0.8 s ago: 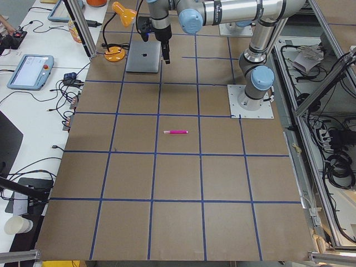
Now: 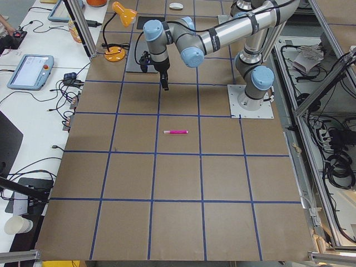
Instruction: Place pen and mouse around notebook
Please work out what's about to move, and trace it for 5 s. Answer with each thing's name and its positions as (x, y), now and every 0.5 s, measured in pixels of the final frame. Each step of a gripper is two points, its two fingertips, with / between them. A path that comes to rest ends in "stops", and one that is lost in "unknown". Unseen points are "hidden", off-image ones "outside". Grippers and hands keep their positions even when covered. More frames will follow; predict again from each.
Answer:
pink pen: (176, 132) (176, 132) (176, 132) (173, 125) (170, 117) (167, 108) (169, 93) (173, 74) (176, 56) stops
white computer mouse: (176, 6) (176, 6) (176, 6) (176, 6) (176, 6) (176, 6) (176, 5) (175, 4) (175, 3) (163, 5) (154, 9)
right gripper: (166, 90)/(166, 87) (169, 108)/(168, 105) (171, 126)/(171, 122) (169, 125)/(169, 122) (167, 118)/(166, 115) (164, 110)/(163, 108) (166, 95)/(166, 93) (170, 76)/(171, 75) (175, 57)/(177, 57) (176, 56)/(179, 56) (175, 54)/(178, 54)
left gripper: outside outside outside outside outside (173, 8)/(173, 4) (173, 8)/(173, 4) (172, 7)/(172, 3) (172, 6)/(172, 2) (160, 8)/(160, 4) (151, 12)/(151, 8)

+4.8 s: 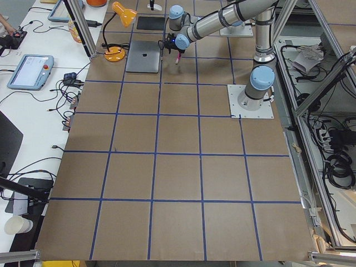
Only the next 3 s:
white computer mouse: (155, 7) (152, 12) (150, 17) (149, 21) stops
right gripper: (177, 57)/(180, 57) (174, 50)/(175, 49) (170, 42)/(170, 40) (167, 36)/(166, 33) (163, 36)/(163, 33) (164, 36)/(164, 33) (167, 36)/(167, 33)
left gripper: (152, 10)/(152, 6) (149, 15)/(149, 10) (147, 19)/(147, 15) (145, 22)/(145, 18) (145, 19)/(146, 14) (147, 14)/(147, 9) (149, 9)/(149, 5)

